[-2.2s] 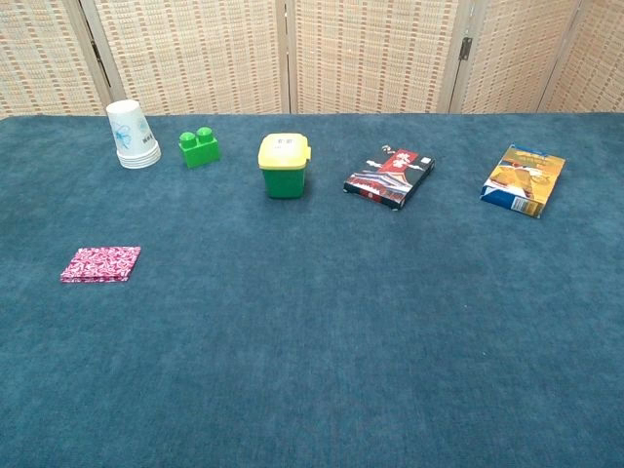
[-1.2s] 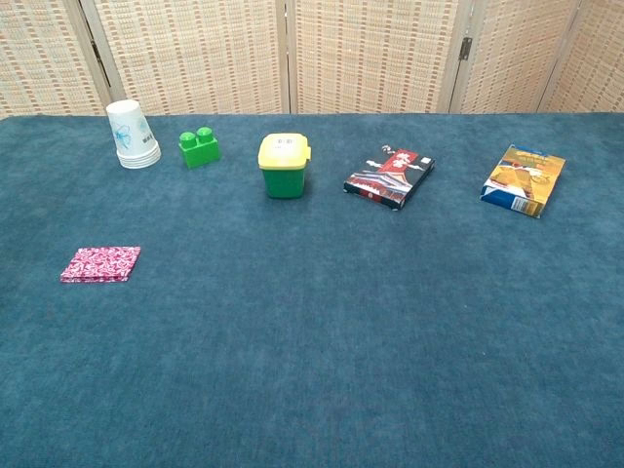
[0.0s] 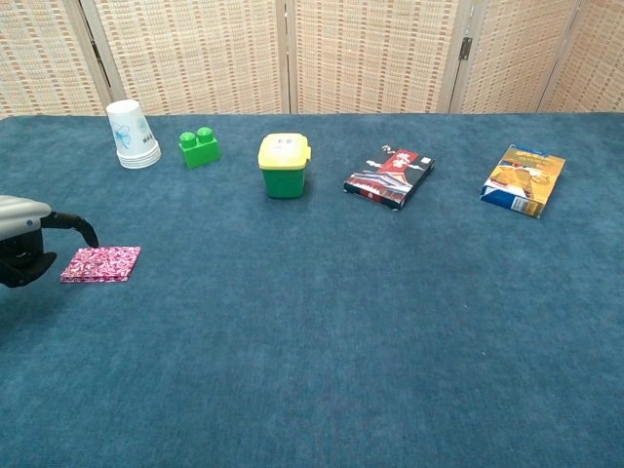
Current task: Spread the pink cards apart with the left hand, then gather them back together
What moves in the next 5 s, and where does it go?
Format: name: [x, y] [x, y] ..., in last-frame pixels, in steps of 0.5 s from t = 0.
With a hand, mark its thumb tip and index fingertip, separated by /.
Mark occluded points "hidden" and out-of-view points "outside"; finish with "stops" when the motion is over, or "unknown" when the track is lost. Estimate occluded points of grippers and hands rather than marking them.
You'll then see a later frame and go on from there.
pink patterned card: [101, 262] [101, 262] [86, 286] [82, 292] [80, 293] [73, 303] [69, 308] stops
pink patterned card: [100, 264] [100, 264] [94, 276] [92, 279] [91, 280] [86, 288] [83, 292] stops
left robot hand: [56, 254]/[96, 247] [60, 265]/[101, 257] [43, 292]/[78, 296] [53, 280]/[85, 283] [66, 265]/[98, 265] [59, 280]/[92, 281] [42, 284]/[77, 284] [51, 269]/[84, 268] [69, 280]/[101, 281] [106, 281]/[138, 281] [59, 275]/[91, 275]

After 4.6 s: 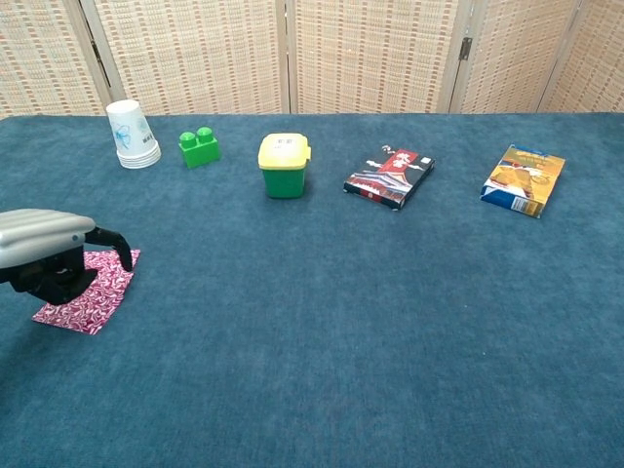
pink patterned card: [72, 311] [72, 311] [73, 315] [71, 316] [70, 316] [70, 316] [70, 316] [68, 320] [66, 325] stops
pink patterned card: [86, 294] [86, 294] [101, 295] [113, 300] [115, 301] [115, 301] [115, 301] [124, 308] [132, 312] [139, 310] [139, 310]
left robot hand: [97, 271]/[129, 270] [49, 276]/[82, 277] [62, 282]/[93, 283] [94, 295]/[127, 296] [79, 269]/[112, 269] [47, 283]/[81, 283] [50, 286]/[83, 289] [57, 295]/[90, 299] [65, 304]/[98, 309] [76, 296]/[107, 302] [51, 233]/[81, 214]

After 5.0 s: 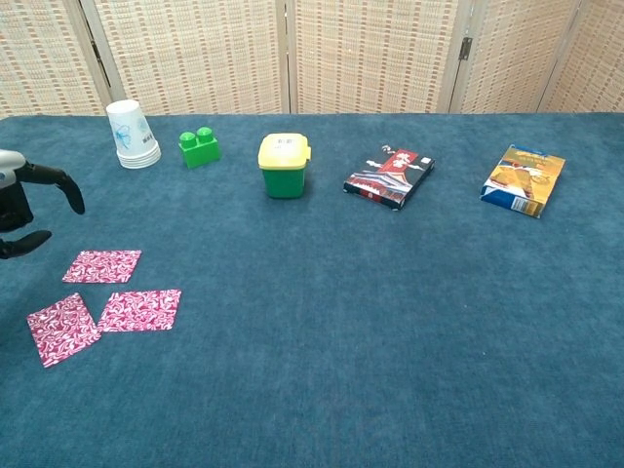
pink patterned card: [102, 266] [102, 266] [102, 266] [102, 266] [103, 266] [103, 266] [105, 263] [102, 257] [87, 274] [70, 302] [70, 324]
left robot hand: [51, 233]/[81, 214] [76, 253]/[105, 226] [93, 271]/[122, 237] [96, 281]/[126, 244] [96, 283]/[123, 248] [97, 283]/[121, 249] [97, 280]/[120, 246] [92, 273]/[118, 238] [70, 290]/[109, 254] [46, 319]/[97, 284] [45, 337]/[100, 309]

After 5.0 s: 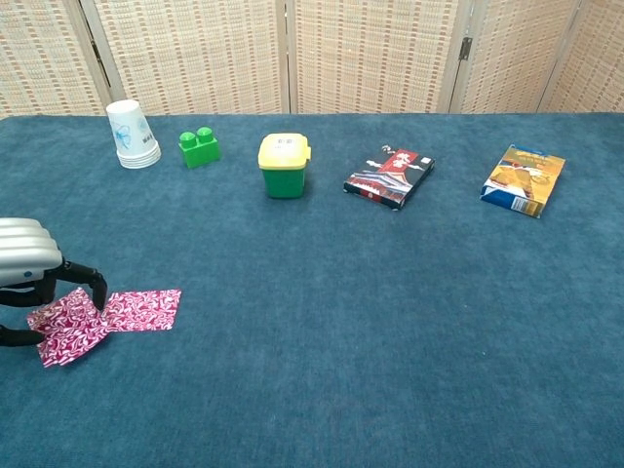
pink patterned card: [70, 324] [53, 322] [49, 324] [52, 327] stops
left robot hand: [45, 337]/[100, 309] [27, 333]/[84, 307] [22, 335]/[82, 310] [32, 333]/[98, 301] [72, 322]/[131, 284] [106, 328]/[160, 281] [117, 337]/[170, 285] [121, 347]/[172, 295] [111, 341]/[167, 292] [112, 339]/[163, 295] [120, 335]/[163, 296]

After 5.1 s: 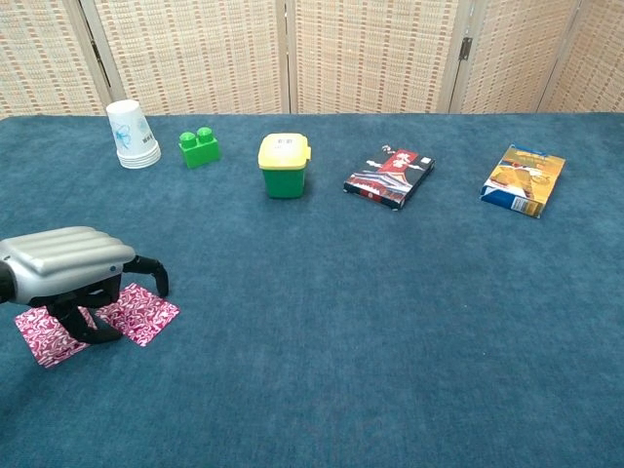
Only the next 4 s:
pink patterned card: [137, 314] [137, 314] [123, 303] [68, 296] [51, 325] [52, 325] [58, 325] stops
left robot hand: [122, 334]/[163, 296] [123, 334]/[161, 297] [109, 323]/[147, 292] [51, 317]/[96, 288] [29, 346]/[79, 316] [30, 346]/[81, 315] [31, 347]/[89, 312] [26, 307]/[93, 255] outside

